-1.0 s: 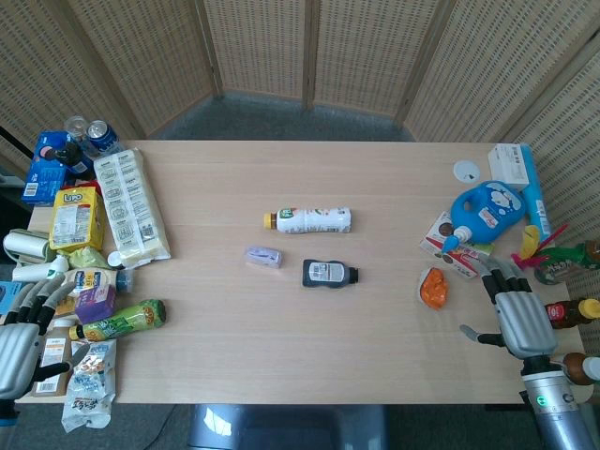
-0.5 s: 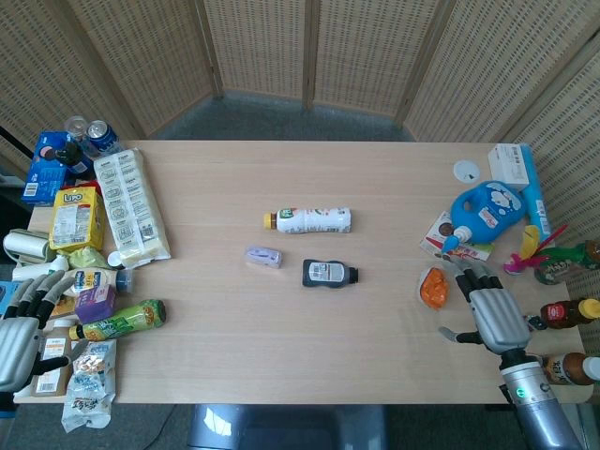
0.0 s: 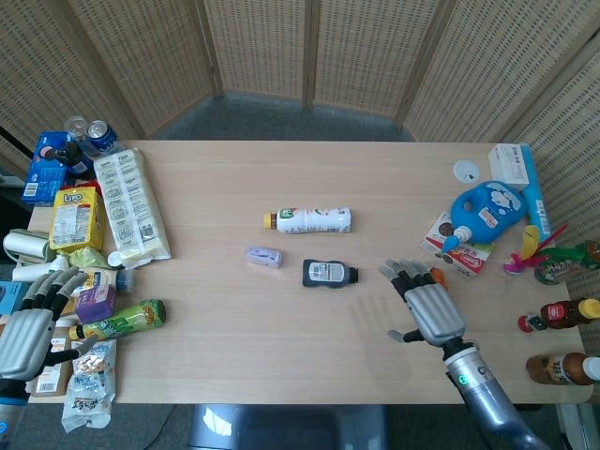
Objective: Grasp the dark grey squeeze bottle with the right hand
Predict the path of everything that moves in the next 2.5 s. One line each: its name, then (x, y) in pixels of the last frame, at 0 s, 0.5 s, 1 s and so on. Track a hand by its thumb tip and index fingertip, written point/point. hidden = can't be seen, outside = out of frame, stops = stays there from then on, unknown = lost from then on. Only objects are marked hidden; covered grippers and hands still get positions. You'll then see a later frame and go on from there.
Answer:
right robot hand: (388, 332)/(379, 268) (351, 315)/(344, 256) (343, 305)/(339, 251) (335, 302)/(331, 250) (331, 298)/(330, 256) (335, 298)/(335, 258)

